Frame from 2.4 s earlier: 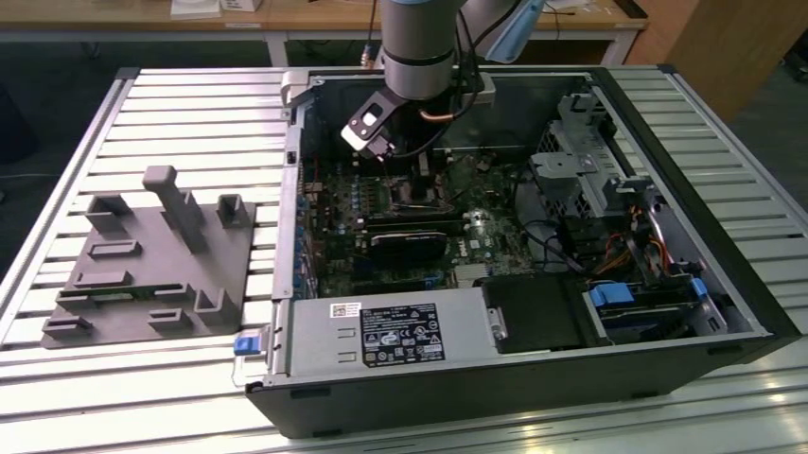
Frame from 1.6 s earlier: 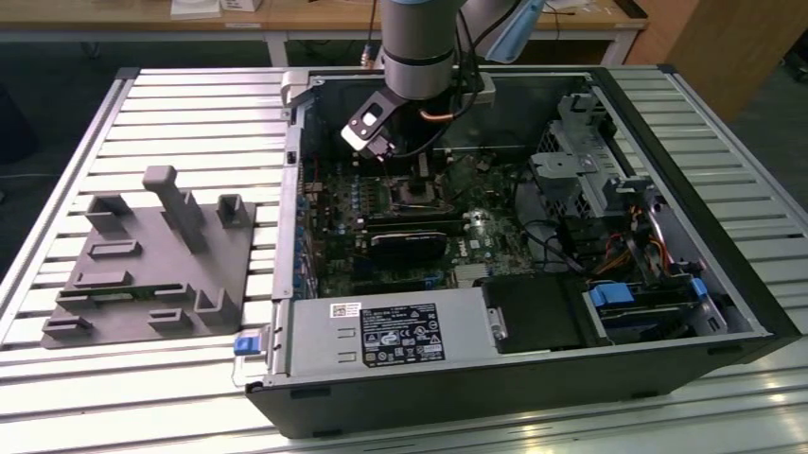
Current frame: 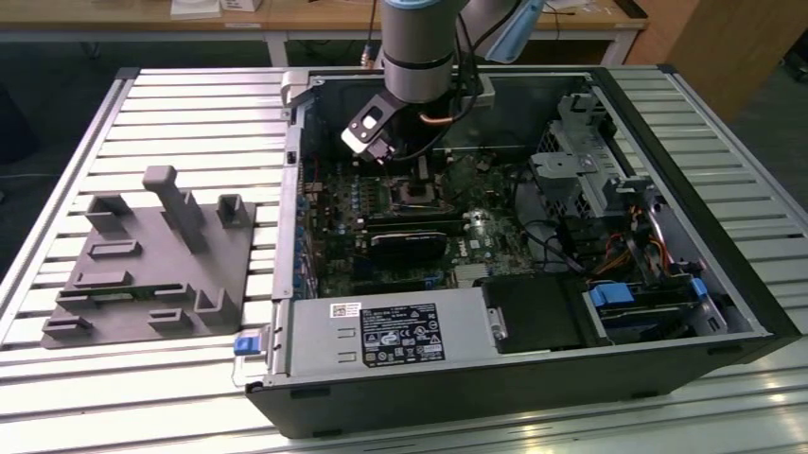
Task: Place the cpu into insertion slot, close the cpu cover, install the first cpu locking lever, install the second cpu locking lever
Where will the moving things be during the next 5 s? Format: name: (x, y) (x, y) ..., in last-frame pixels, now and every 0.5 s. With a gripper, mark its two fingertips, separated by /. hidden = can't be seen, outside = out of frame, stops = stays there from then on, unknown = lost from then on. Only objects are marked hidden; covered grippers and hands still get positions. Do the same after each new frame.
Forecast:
gripper: (418, 200)/(418, 199) (418, 200)/(418, 200) (418, 196)/(418, 195) (420, 189)/(420, 188) (421, 184)/(421, 183) (421, 183)/(421, 183) (421, 183)/(421, 183) (421, 183)/(421, 182) (421, 182)/(421, 181) (422, 178)/(422, 178) (422, 174)/(422, 174)

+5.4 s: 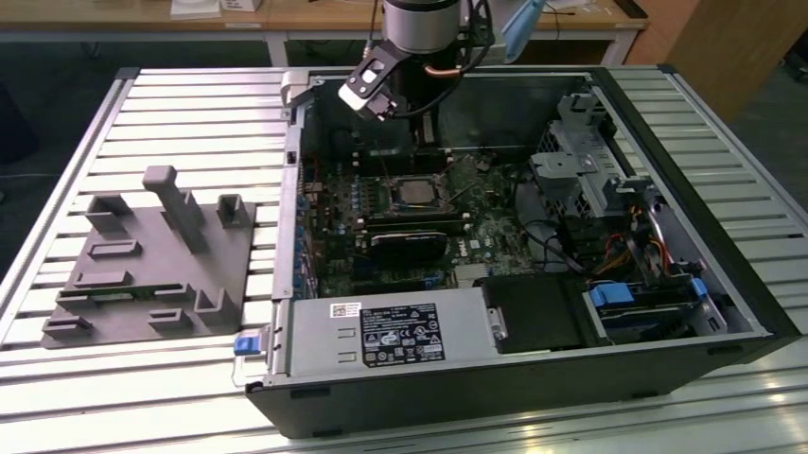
gripper: (422, 171)/(422, 171) (424, 171)/(424, 171) (429, 171)/(429, 171) (438, 170)/(438, 170) (446, 170)/(446, 170) (455, 169)/(455, 169) (466, 169)/(465, 168) (477, 168)/(476, 168) (485, 167)/(485, 167) (487, 170)/(487, 169) (487, 174)/(487, 174)

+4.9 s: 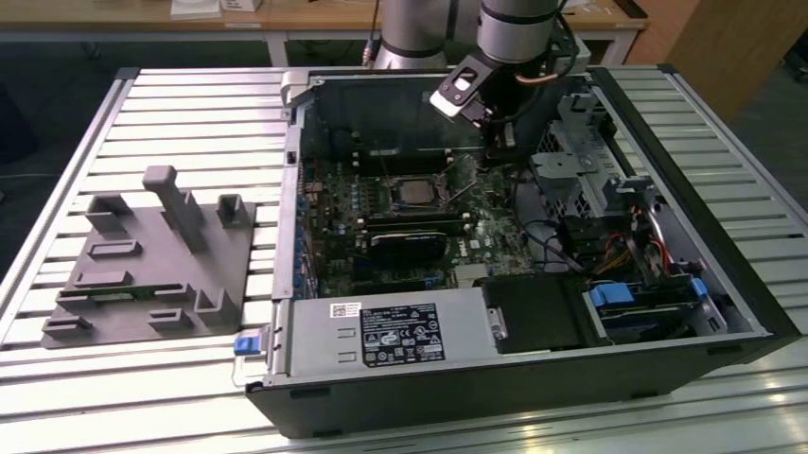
metal CPU socket cover: (460, 177) (460, 177) (460, 177) (460, 177) (456, 176) (452, 174) (448, 173) (442, 173) (426, 184) (415, 192) (415, 192)
gripper: (487, 173)/(487, 173) (485, 178)/(485, 178) (484, 179)/(484, 179) (480, 180)/(480, 180) (478, 180)/(477, 180) (476, 180)/(476, 180) (470, 181)/(469, 180) (460, 181)/(460, 181) (449, 182)/(449, 182) (437, 183)/(437, 182) (427, 184)/(427, 183)

